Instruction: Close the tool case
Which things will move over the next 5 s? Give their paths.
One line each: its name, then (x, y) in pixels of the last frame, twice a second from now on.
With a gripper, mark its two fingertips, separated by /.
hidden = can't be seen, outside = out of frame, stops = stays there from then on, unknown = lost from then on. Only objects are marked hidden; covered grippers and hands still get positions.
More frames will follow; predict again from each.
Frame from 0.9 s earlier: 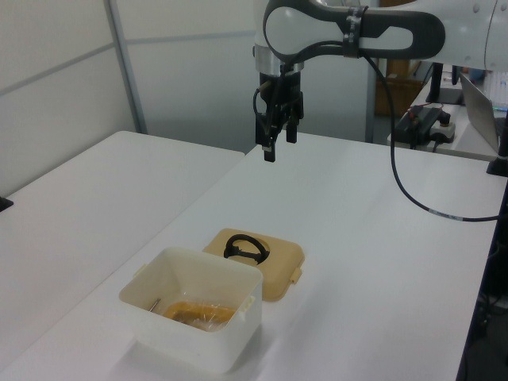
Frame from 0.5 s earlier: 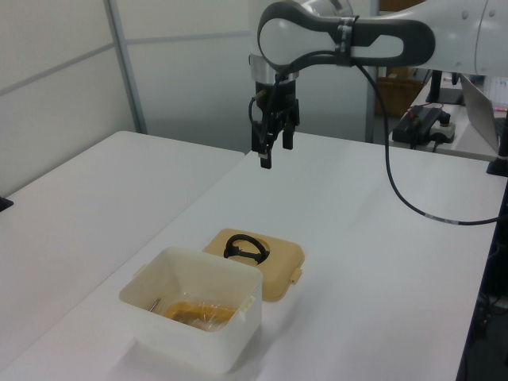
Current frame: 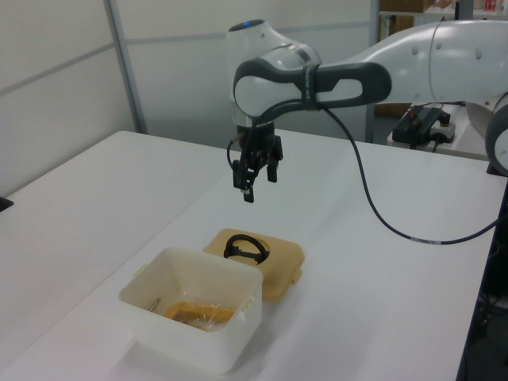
tan lid with black handle: (250, 263) (250, 263) (250, 263) (250, 263) (250, 263) (248, 260) (252, 239) (256, 216) (241, 225) (225, 245) (214, 264)
gripper: (272, 182)/(251, 201) (260, 207)/(238, 227) (259, 220)/(238, 241) (260, 228)/(241, 248) (259, 238)/(247, 252) (253, 245)/(250, 247) (253, 222)/(250, 224) (265, 187)/(263, 189) (246, 201)/(243, 203) (230, 219)/(227, 222) (220, 238)/(217, 241)

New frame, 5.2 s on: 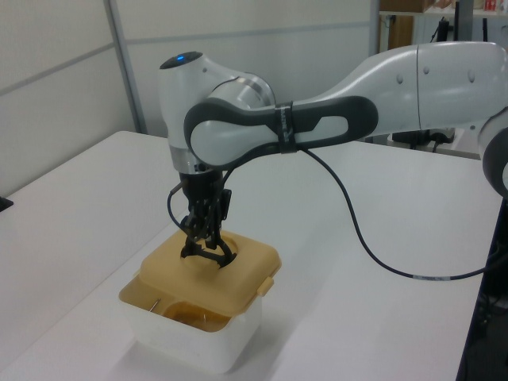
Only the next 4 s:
tan lid with black handle: (210, 271) (194, 284) stops
gripper: (216, 243)/(213, 246) (201, 256)/(197, 259) (199, 256)/(191, 264) (207, 247)/(185, 270) (247, 187)/(223, 213) (286, 152)/(264, 172) (305, 133)/(282, 152) (314, 125)/(291, 143) (313, 127)/(291, 145)

